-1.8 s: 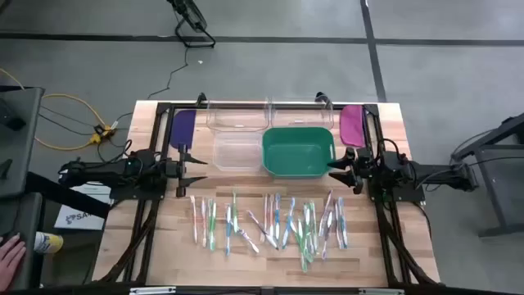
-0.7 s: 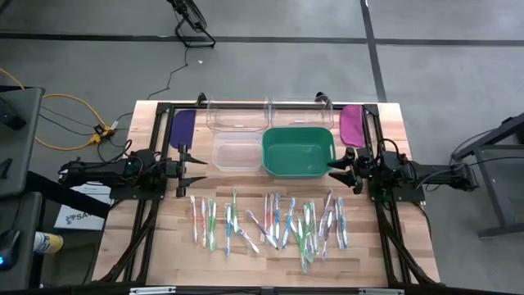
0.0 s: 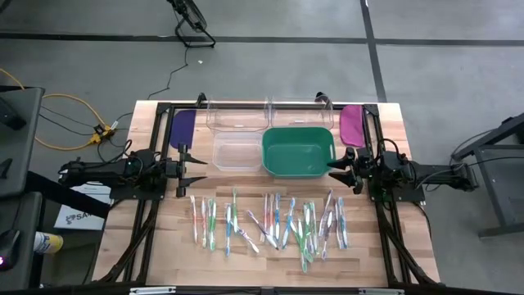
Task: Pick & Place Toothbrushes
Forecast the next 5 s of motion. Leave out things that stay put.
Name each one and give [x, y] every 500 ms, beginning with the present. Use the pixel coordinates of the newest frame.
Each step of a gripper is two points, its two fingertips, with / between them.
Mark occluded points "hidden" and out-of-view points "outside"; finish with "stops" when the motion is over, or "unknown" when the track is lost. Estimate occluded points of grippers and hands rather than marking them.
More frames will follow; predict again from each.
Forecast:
robot's left gripper: [209, 168]/[208, 180] [209, 167]/[208, 180] [208, 164]/[207, 177] [211, 173]/[211, 183] [209, 189]/[205, 199] [211, 176]/[210, 186] [190, 177]/[196, 183] [186, 189]/[194, 195] [185, 196]/[193, 202] [186, 198]/[195, 204] [189, 201]/[195, 206]

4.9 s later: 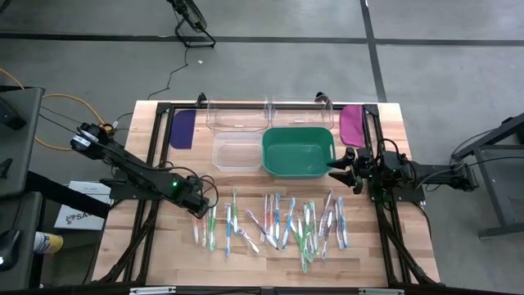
orange wrapped toothbrush: [195, 219] [190, 216] [194, 202] [205, 181] [215, 159] [225, 130] [231, 118] [232, 120] [234, 123] stops
robot's left gripper: [188, 200]/[195, 206] [193, 204]/[193, 204] [204, 205]/[204, 205] [223, 189]/[223, 189] [230, 155]/[230, 155] [238, 116]/[238, 116] [241, 111]/[241, 111] [242, 115]/[242, 116] [241, 110]/[240, 117] [223, 128]/[223, 135] [215, 153]/[217, 161]

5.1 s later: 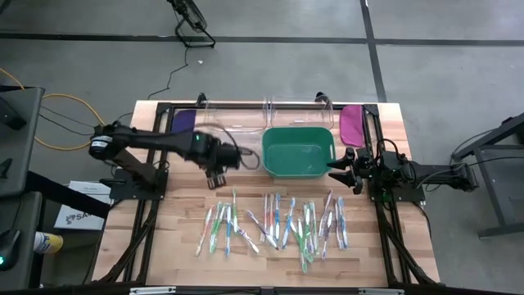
orange wrapped toothbrush: [204, 232] [204, 232] [204, 232] [204, 232] [204, 232] [204, 232] [202, 231] [210, 195] [217, 159] [224, 123] [230, 118]
robot's left gripper: [214, 161]/[216, 169] [203, 195]/[207, 202] [197, 213]/[203, 219] [196, 218]/[204, 226] [200, 221]/[208, 229] [202, 224]/[208, 231] [204, 227]/[205, 227] [209, 208]/[209, 208] [225, 165]/[225, 166] [234, 117]/[234, 118] [238, 109]/[238, 110]

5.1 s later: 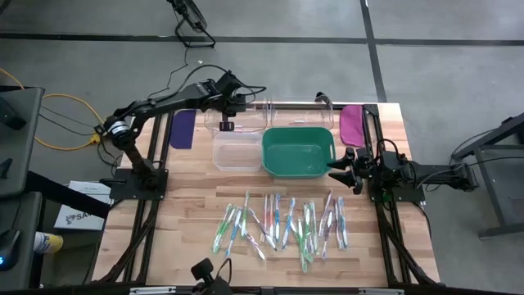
robot's left gripper: [238, 112]/[238, 112] [238, 115]/[238, 118] [232, 115]/[232, 123] [221, 133]/[223, 141] [218, 170]/[221, 178] [218, 192]/[223, 198] [223, 198]/[229, 204] [228, 200]/[233, 207] [225, 201]/[229, 208] [221, 202]/[225, 210] [219, 205]/[225, 211]

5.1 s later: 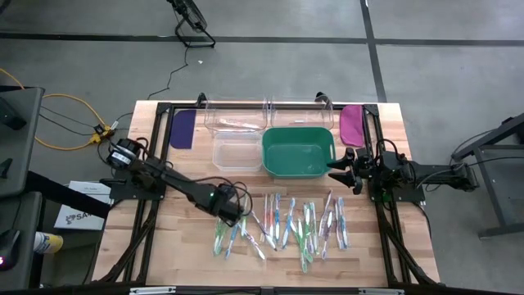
green wrapped toothbrush: [219, 229] [219, 229] [215, 230] [211, 226] [214, 205] [226, 167] [233, 140] [238, 144] [240, 146] [241, 154] [242, 156]
robot's left gripper: [218, 206]/[224, 212] [214, 214]/[221, 219] [216, 216]/[219, 218] [217, 215]/[217, 215] [222, 200]/[222, 200] [237, 161]/[237, 161] [246, 132]/[246, 132] [251, 140]/[251, 140] [252, 143]/[252, 144] [249, 141]/[251, 148] [244, 148]/[246, 155]

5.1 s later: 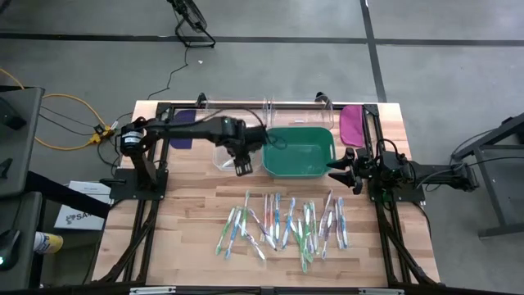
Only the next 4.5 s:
green wrapped toothbrush: [225, 231] [225, 231] [225, 231] [225, 231] [225, 231] [225, 231] [224, 231] [221, 224] [225, 203] [234, 186]
blue wrapped toothbrush: [232, 234] [232, 234] [232, 234] [232, 234] [232, 234] [233, 235] [234, 240] [237, 251] stops
green wrapped toothbrush: [245, 213] [245, 213] [245, 213] [245, 213] [245, 213] [245, 213] [246, 216] [251, 224] stops
purple wrapped toothbrush: [252, 241] [252, 241] [252, 241] [252, 241] [252, 241] [252, 241] [255, 244] [263, 253] stops
robot's left gripper: [242, 152]/[244, 160] [239, 174]/[242, 182] [230, 194]/[236, 201] [221, 210]/[226, 216] [221, 219]/[226, 226] [222, 225]/[227, 232] [222, 227]/[224, 231] [216, 221]/[216, 221] [227, 201]/[228, 201] [241, 170]/[241, 170]

